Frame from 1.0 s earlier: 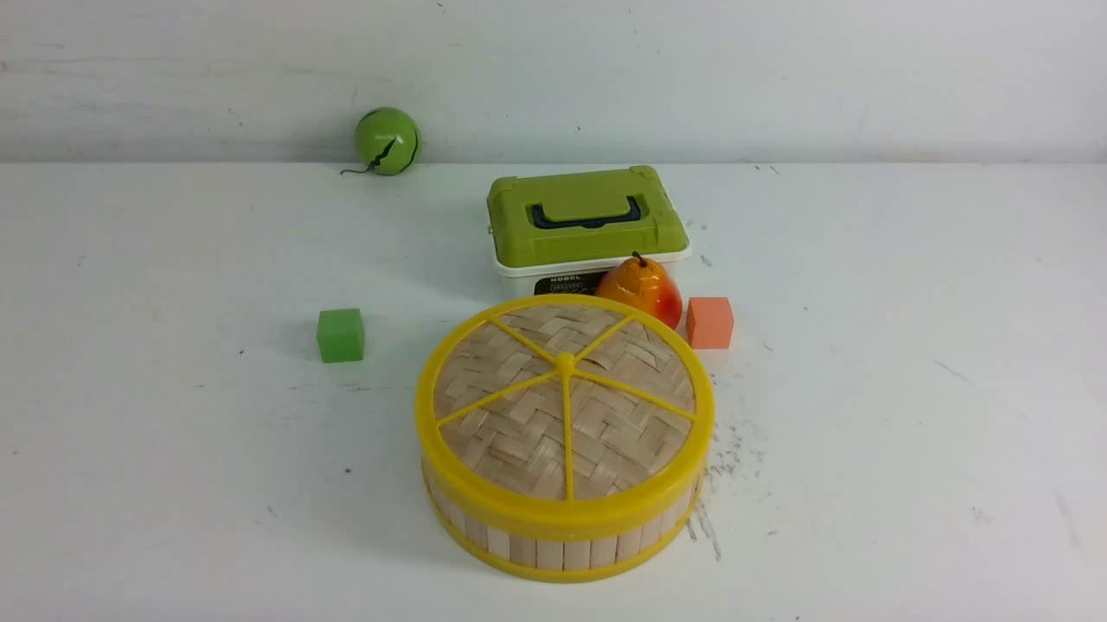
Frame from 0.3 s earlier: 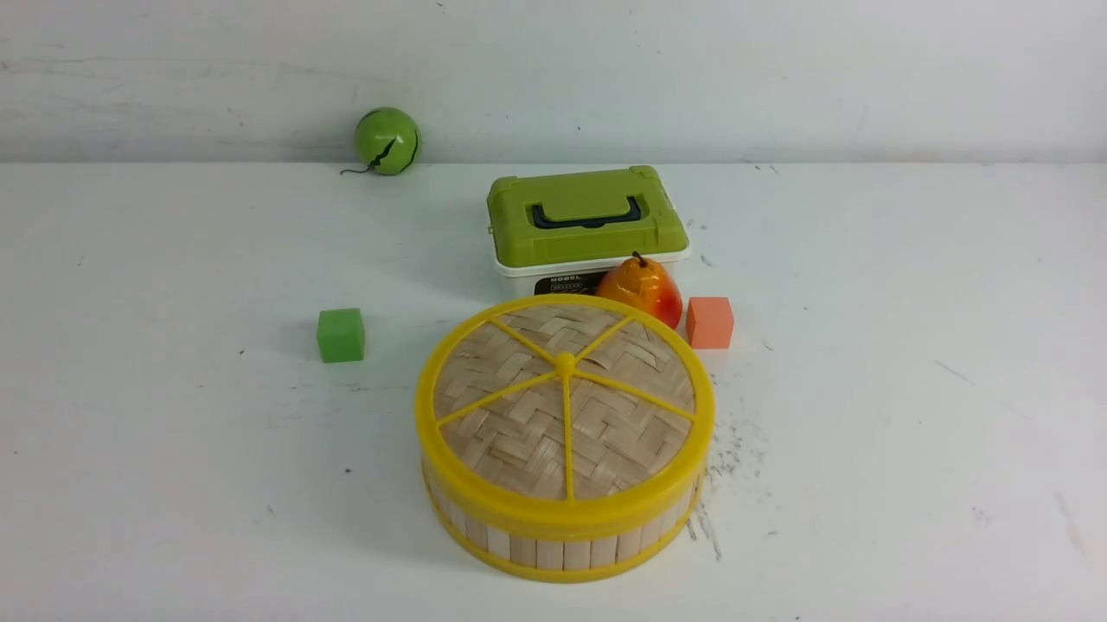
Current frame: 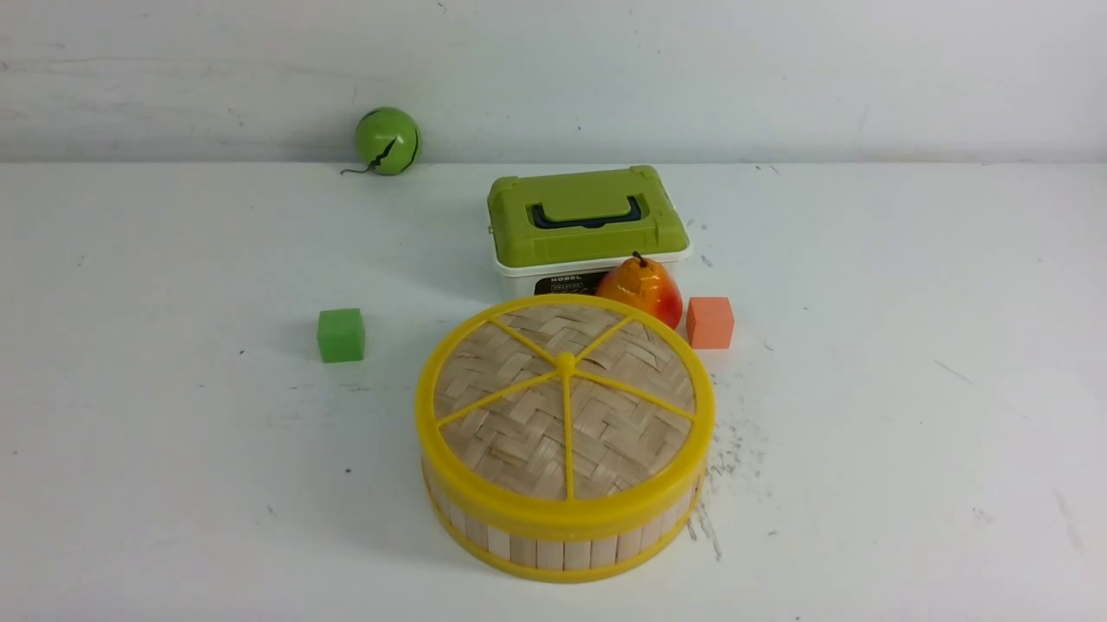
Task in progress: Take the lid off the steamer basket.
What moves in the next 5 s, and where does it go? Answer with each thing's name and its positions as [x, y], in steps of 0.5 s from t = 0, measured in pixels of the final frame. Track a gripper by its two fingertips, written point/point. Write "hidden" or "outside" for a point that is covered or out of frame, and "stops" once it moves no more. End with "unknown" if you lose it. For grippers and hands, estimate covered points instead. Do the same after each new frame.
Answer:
woven steamer lid with yellow rim: [566, 411] [566, 411] [566, 411] [566, 411] [566, 411] [566, 411] [614, 385] [817, 294] [852, 373] [887, 452] [894, 468]
robot's right gripper: outside outside outside [1014, 314]/[1015, 312] [649, 308]/[671, 287] [553, 358]/[593, 324] [562, 357]/[574, 348] [881, 269]/[897, 262] [880, 399]/[894, 395] [902, 386]/[948, 377] outside

